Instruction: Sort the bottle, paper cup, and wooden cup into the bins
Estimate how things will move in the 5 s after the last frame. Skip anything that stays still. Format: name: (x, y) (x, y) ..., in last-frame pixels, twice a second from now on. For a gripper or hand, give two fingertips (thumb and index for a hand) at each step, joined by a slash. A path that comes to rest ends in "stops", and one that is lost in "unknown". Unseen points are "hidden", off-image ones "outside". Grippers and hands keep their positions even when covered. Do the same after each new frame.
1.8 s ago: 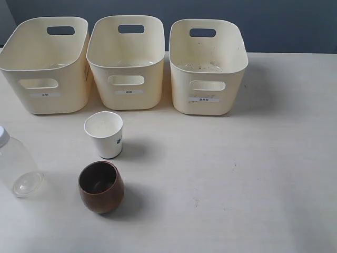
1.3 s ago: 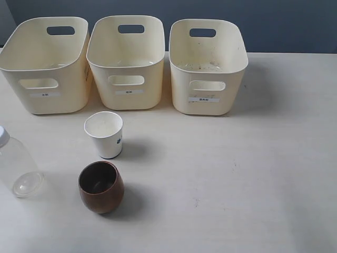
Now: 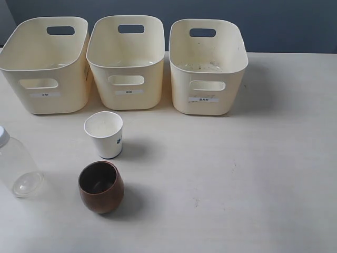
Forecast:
white paper cup: (104, 135) (104, 135) (104, 135) (104, 135) (98, 123) (108, 96) (123, 66) (133, 53) (122, 65) (114, 69) hidden
robot's right gripper: outside (175, 53)/(175, 53) (72, 115)/(89, 94) (82, 142)/(97, 123) (86, 129)/(86, 128) (71, 30)/(71, 29) (119, 16)/(120, 15) (124, 55)/(125, 54) (121, 60)/(129, 54) (111, 32)/(118, 22) (79, 157)/(81, 140)

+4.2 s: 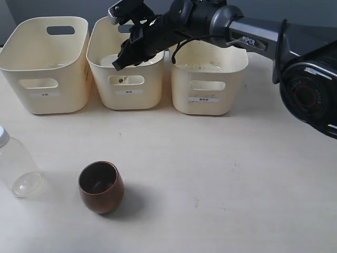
brown wooden cup: (101, 187) (101, 187) (103, 185) (104, 183) (106, 180) (78, 95) (51, 10) (56, 28) (60, 45) (65, 52) hidden
robot's right gripper: (121, 60)/(129, 53) (97, 60)/(103, 48) (93, 195)/(95, 170) (87, 200)/(89, 175) (103, 199)/(103, 194) (31, 64)/(31, 59) (49, 28)/(51, 24) (56, 49)/(57, 46) (57, 52)/(61, 44) (40, 29)/(46, 15) (37, 47)/(39, 42)

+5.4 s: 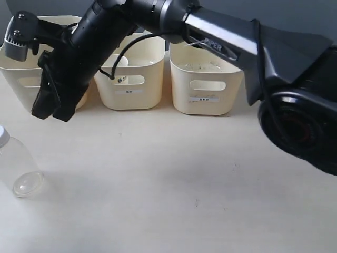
clear plastic bottle with white cap: (18, 163) (18, 163) (18, 163) (18, 163) (18, 163) (18, 162) (32, 141) (97, 63) (152, 34) (204, 19) (199, 43)
robot's right gripper: (37, 114)/(37, 114) (54, 111)/(54, 111) (40, 130)/(44, 120) outside/(3, 110) outside/(4, 114) outside outside (60, 49)/(72, 29) outside outside (186, 26)/(198, 15)

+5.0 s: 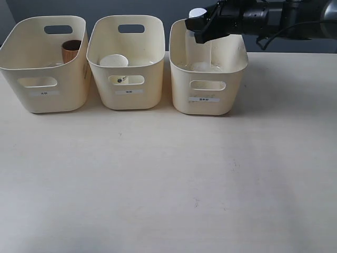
clear plastic bottle with white cap: (199, 43) (199, 49) (200, 54) (201, 60) stops
robot's right gripper: (186, 26)/(198, 15) (188, 40)/(200, 31) (186, 41)/(202, 32) (186, 27)/(203, 19) outside outside outside (282, 16)/(283, 16) (284, 20)/(285, 20) (284, 20)/(284, 20) outside

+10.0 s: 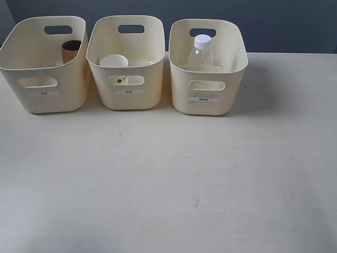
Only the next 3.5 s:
human hand: outside outside (7, 44)/(14, 51) (23, 35)/(35, 45) outside outside outside outside

